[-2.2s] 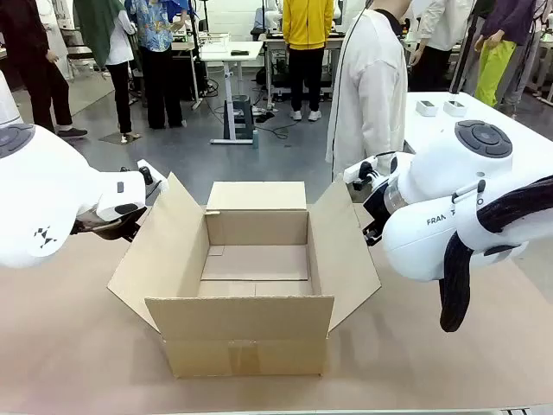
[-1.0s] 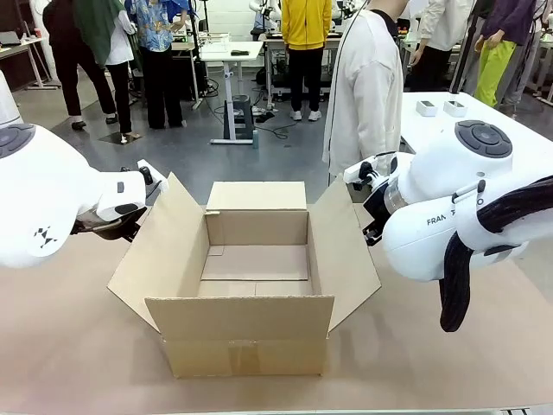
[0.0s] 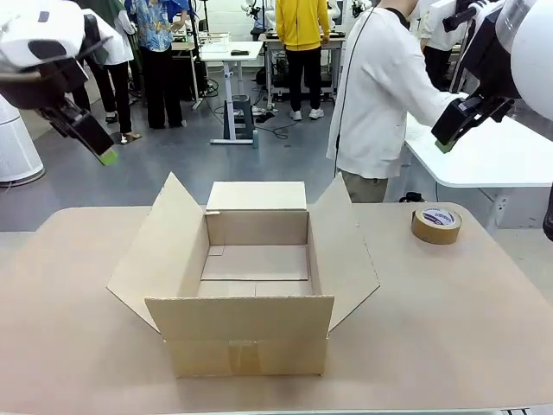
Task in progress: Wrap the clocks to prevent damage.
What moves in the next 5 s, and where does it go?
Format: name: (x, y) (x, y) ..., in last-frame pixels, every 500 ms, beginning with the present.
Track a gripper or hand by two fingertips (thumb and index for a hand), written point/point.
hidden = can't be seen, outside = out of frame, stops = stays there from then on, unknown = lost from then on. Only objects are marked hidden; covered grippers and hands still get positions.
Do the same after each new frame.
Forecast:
small white clock: hidden (427, 107) (429, 108) hidden (463, 133) (465, 134) (465, 134) (465, 134) (465, 134) hidden hidden
hand on the left: outside outside outside (493, 132)/(500, 135) (519, 135)/(523, 145) (547, 144)/(551, 152) (541, 136)/(545, 143) (500, 147)/(505, 154) (463, 153)/(467, 161) (479, 141)/(485, 145) (496, 131)/(504, 133)
hand on the right: outside (418, 109)/(435, 104) (417, 110)/(429, 104) outside outside (478, 111)/(486, 112) outside (444, 113)/(453, 113) (419, 119)/(424, 117) outside outside
robot's left gripper: (110, 163)/(75, 136) (111, 167)/(76, 141) (87, 149)/(84, 131) (7, 101)/(24, 90) outside/(11, 97) (17, 125)/(23, 120) (21, 128)/(23, 126) (25, 128)/(25, 128) (55, 131)/(55, 131) (96, 167)/(96, 167) (114, 179)/(114, 179)
robot's right gripper: (491, 120)/(443, 147) (488, 122)/(440, 148) (488, 105)/(454, 123) (502, 94)/(492, 95) (481, 97)/(479, 98) (467, 102)/(466, 107) (461, 125)/(461, 125) (460, 125)/(460, 126) (456, 122)/(456, 122) (459, 179)/(459, 179) (390, 192)/(389, 192)

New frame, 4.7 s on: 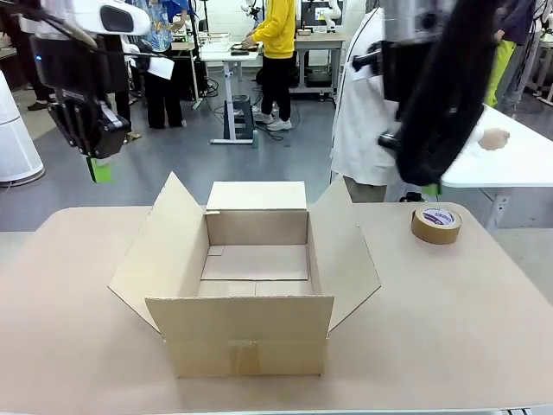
bubble wrap sheet: (475, 134) (472, 132) (469, 129) (468, 130) (470, 135) hidden (462, 123) hidden hidden hidden hidden
hand on the left: (501, 134)/(509, 136) (492, 128)/(500, 131) (483, 123)/(492, 127) (480, 126)/(490, 132) (489, 143)/(499, 150) outside (456, 114)/(467, 113) outside outside outside outside
robot's left gripper: (102, 180)/(102, 180) (120, 171)/(120, 171) (121, 178)/(121, 178) (166, 191)/(165, 191) (164, 219)/(164, 219) (156, 236)/(156, 236) (137, 255)/(136, 255) (149, 259)/(148, 259) (151, 266)/(151, 266) stops
robot's right gripper: (433, 193)/(433, 193) (378, 188)/(377, 188) (379, 191)/(379, 192) (336, 217)/(335, 217) (322, 228)/(322, 228) (337, 239)/(336, 239) (360, 266)/(359, 266) (358, 275)/(357, 275) stops

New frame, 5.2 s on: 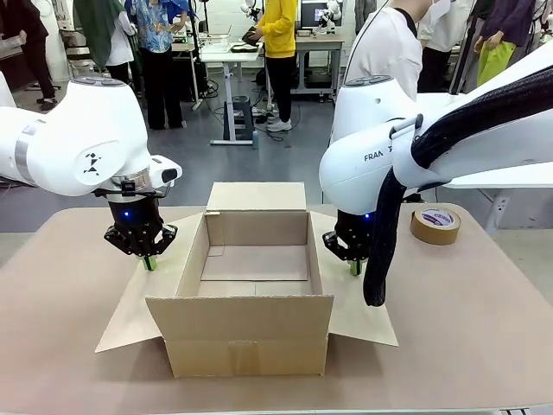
small white clock: hidden hidden hidden hidden hidden (273, 150) (259, 159) (254, 266) (254, 284) stops
bubble wrap sheet: hidden hidden hidden hidden hidden (273, 143) (259, 150) (254, 252) (254, 274) stops
hand on the left: outside outside outside outside outside (248, 128)/(243, 135) (235, 131)/(227, 141) (233, 222)/(219, 239) (239, 259)/(233, 278) outside outside
hand on the right: outside outside outside outside outside (291, 131)/(298, 144) (279, 132)/(286, 142) (278, 222)/(295, 248) (277, 259)/(292, 278) outside outside
robot's left gripper: (151, 266)/(151, 266) (151, 266)/(151, 266) (151, 266)/(151, 266) (151, 266)/(151, 266) (151, 266)/(151, 266) (151, 266)/(151, 266) (151, 266)/(151, 266) (151, 266)/(151, 266) (151, 266)/(151, 266) (151, 266)/(151, 266) (150, 243)/(150, 243)
robot's right gripper: (356, 272)/(356, 272) (356, 272)/(356, 272) (356, 272)/(356, 272) (356, 272)/(356, 272) (356, 272)/(356, 272) (356, 272)/(356, 272) (356, 272)/(356, 272) (356, 272)/(356, 272) (356, 272)/(356, 272) (356, 272)/(356, 272) (365, 257)/(365, 257)

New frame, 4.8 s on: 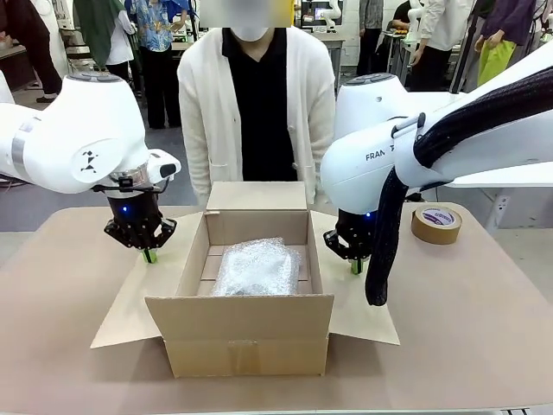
bubble wrap sheet: (257, 272) (255, 272) (254, 271) (251, 270) (248, 268) (247, 266) (249, 268) (250, 270) (251, 273) (247, 275) (246, 276)
hand on the left: outside outside outside (231, 182)/(226, 193) (228, 223)/(211, 239) (208, 289)/(177, 308) (218, 278)/(197, 299) (228, 266)/(216, 290) (218, 263)/(218, 288) (217, 242)/(210, 260) (223, 156)/(226, 165)
hand on the right: outside outside outside (310, 205)/(314, 214) (307, 200)/(311, 211) (299, 196)/(303, 208) (283, 194)/(288, 204) (267, 192)/(273, 199) (259, 217)/(277, 234) (258, 248)/(287, 276) (259, 253)/(289, 284)
robot's left gripper: (152, 260)/(152, 260) (138, 226)/(138, 226) (138, 226)/(138, 226) (128, 223)/(128, 223) (110, 221)/(110, 221) (31, 206)/(32, 206) (41, 205)/(41, 205) (46, 208)/(46, 208) stops
robot's right gripper: (356, 270)/(356, 270) (417, 223)/(416, 223) (498, 187)/(498, 188) (497, 188)/(497, 188) (499, 194)/(499, 194) (508, 195)/(508, 195) (525, 198)/(525, 198) stops

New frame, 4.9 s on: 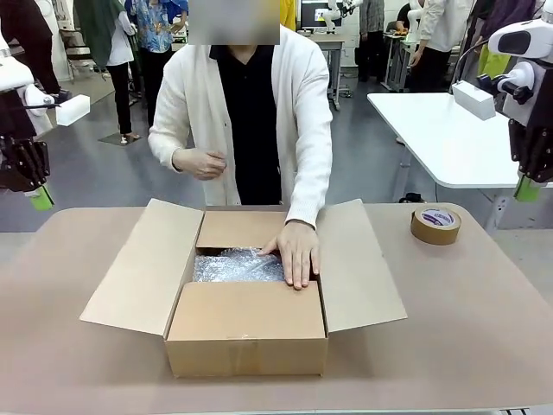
cardboard box: (246, 286) (246, 286) (246, 286) (246, 286) (246, 286) (246, 286) (246, 286) (251, 285) (267, 284) (274, 287) (274, 286)
hand on the right: (258, 253)/(289, 284) (260, 254)/(289, 284) (261, 255)/(290, 284) (262, 255)/(290, 284) (263, 255)/(290, 283) (263, 255)/(289, 283) (263, 255)/(289, 283) (264, 257)/(289, 283) (265, 258)/(289, 283) (268, 240)/(285, 266) (288, 210)/(295, 229)
robot's left gripper: (46, 208)/(46, 208) (53, 209)/(53, 209) (78, 249)/(78, 249) (83, 253)/(83, 253) (95, 257)/(95, 257) (120, 275)/(120, 275) (136, 273)/(136, 273) (160, 260)/(160, 260) (186, 249)/(187, 249) (212, 267)/(212, 267) (212, 265)/(212, 265)

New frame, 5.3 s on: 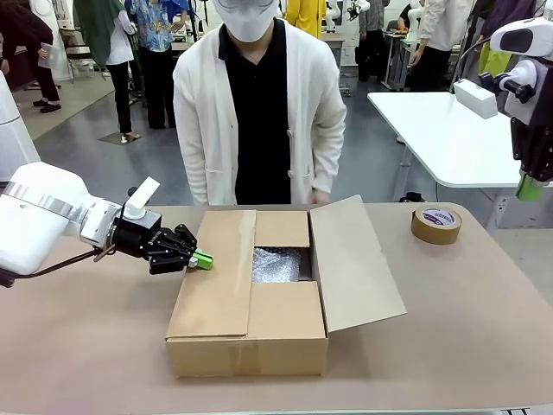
robot's right gripper: (525, 198)/(525, 198) (525, 198)/(525, 198) (525, 198)/(525, 198) (520, 198)/(521, 198) (501, 206)/(501, 207) (470, 232)/(471, 232) (476, 233)/(476, 233) (427, 248)/(427, 248) (393, 263)/(393, 263) (372, 265)/(372, 266) (350, 253)/(350, 253)

